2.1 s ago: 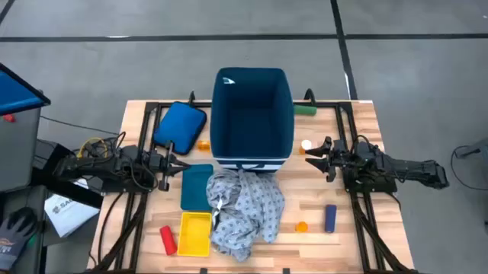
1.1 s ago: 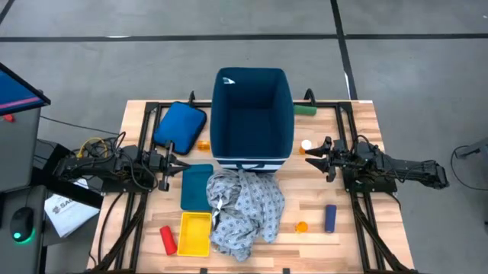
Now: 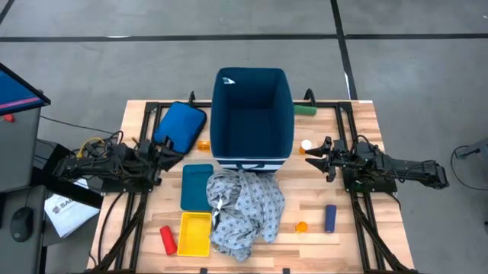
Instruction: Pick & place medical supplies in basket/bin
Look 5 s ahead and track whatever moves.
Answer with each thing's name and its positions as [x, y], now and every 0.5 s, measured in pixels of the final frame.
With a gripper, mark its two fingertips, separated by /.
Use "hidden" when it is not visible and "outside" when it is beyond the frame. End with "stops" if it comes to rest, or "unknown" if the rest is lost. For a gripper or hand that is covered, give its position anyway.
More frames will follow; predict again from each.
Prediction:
robot's left gripper: [184, 156]/[184, 156] [190, 151]/[190, 151] [174, 129]/[174, 129] [172, 107]/[179, 113] [189, 132]/[194, 145] [204, 141]/[203, 154] [200, 138]/[199, 150] [199, 143]/[198, 155] [201, 140]/[202, 152] [199, 142]/[201, 150] [197, 140]/[199, 147]
robot's right gripper: [305, 159]/[305, 152] [305, 159]/[305, 152] [305, 159]/[305, 152] [309, 153]/[307, 148] [318, 146]/[315, 140] stops

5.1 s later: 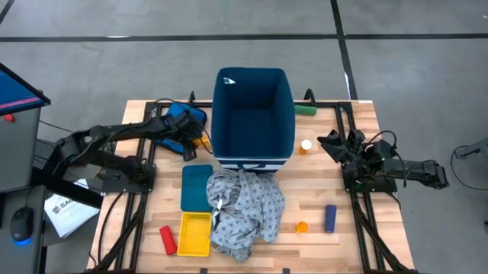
orange pill bottle with white cap: [200, 141] [196, 154] [191, 191] [192, 233] [194, 245] [195, 241] [194, 243] stops
robot's left gripper: [195, 140]/[197, 147] [189, 149]/[191, 157] [184, 191]/[184, 199] [179, 244]/[177, 252] [191, 243]/[191, 252] [188, 239]/[187, 248] [188, 236]/[186, 249] [187, 220]/[185, 234] [186, 213]/[184, 227] [190, 196]/[188, 212] [191, 194]/[188, 210]
robot's right gripper: [320, 144]/[317, 138] [320, 144]/[317, 138] [320, 144]/[317, 138] [320, 144]/[317, 138] [321, 145]/[317, 140] [321, 146]/[317, 140] [320, 148]/[316, 142] [330, 160]/[322, 157] [329, 214]/[322, 208] [326, 252]/[323, 238] [317, 268]/[318, 255]

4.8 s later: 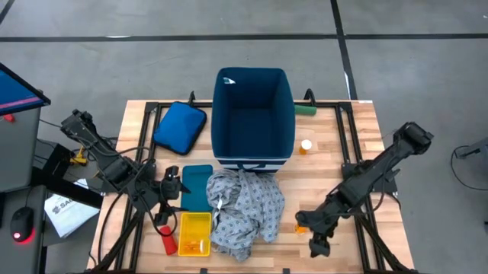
orange pill bottle with white cap: [301, 228] [301, 228] hidden hidden hidden hidden hidden hidden hidden hidden [256, 205]
robot's left gripper: [191, 194]/[188, 210] [192, 193]/[188, 208] [194, 186]/[192, 202] [194, 184]/[192, 200] [194, 183]/[193, 198] [194, 183]/[193, 198] [194, 183]/[193, 198] [194, 183]/[193, 199] [194, 181]/[193, 196] [193, 172]/[194, 187] [196, 144]/[202, 157]
robot's right gripper: [313, 261]/[315, 248] [321, 259]/[319, 242] [309, 248]/[304, 230] [308, 235]/[305, 217] [307, 236]/[304, 219] [304, 238]/[301, 221] [302, 234]/[300, 218] [301, 233]/[299, 221] [301, 232]/[300, 222] [305, 239]/[303, 228] [275, 218]/[272, 207]

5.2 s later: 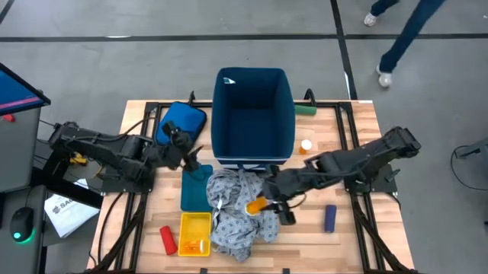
orange pill bottle with white cap: [256, 205] [220, 218] [203, 228] [202, 225] [201, 223] [198, 224] [193, 227] stops
robot's left gripper: [196, 131]/[204, 143] [196, 119]/[206, 130] [197, 119]/[206, 130] [196, 119]/[206, 130] [196, 119]/[206, 130] stops
robot's right gripper: [259, 211]/[257, 201] [225, 222]/[221, 212] [207, 233]/[203, 222] [202, 236]/[198, 226] [205, 226]/[201, 217] [207, 223]/[202, 213] [207, 224]/[202, 214] [218, 218]/[214, 208] [259, 232]/[257, 222] [291, 202]/[296, 193] [319, 182]/[326, 176]

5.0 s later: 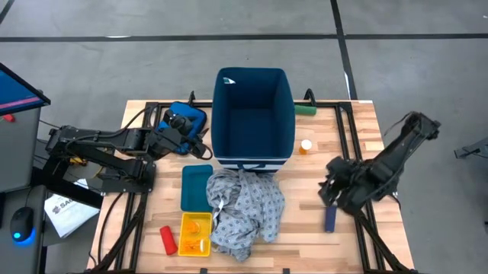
robot's left gripper: [199, 117]/[209, 127] [198, 114]/[209, 123] [198, 109]/[209, 117] [200, 109]/[211, 116] [203, 110]/[213, 118] [205, 111]/[214, 120] stops
robot's right gripper: [319, 182]/[326, 176] [321, 160]/[327, 158] [311, 150]/[319, 152] [315, 141]/[319, 148] [314, 145]/[317, 153] [308, 150]/[312, 158] [306, 149]/[311, 158] [304, 144]/[308, 154] stops

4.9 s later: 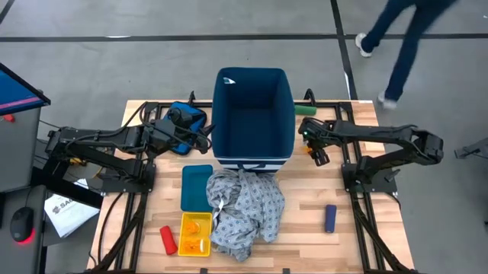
robot's right gripper: [304, 141]/[308, 151] [305, 141]/[309, 151] [306, 138]/[310, 150] [305, 141]/[309, 153] [308, 143]/[313, 154] [311, 146]/[318, 157] [310, 150]/[315, 161] stops

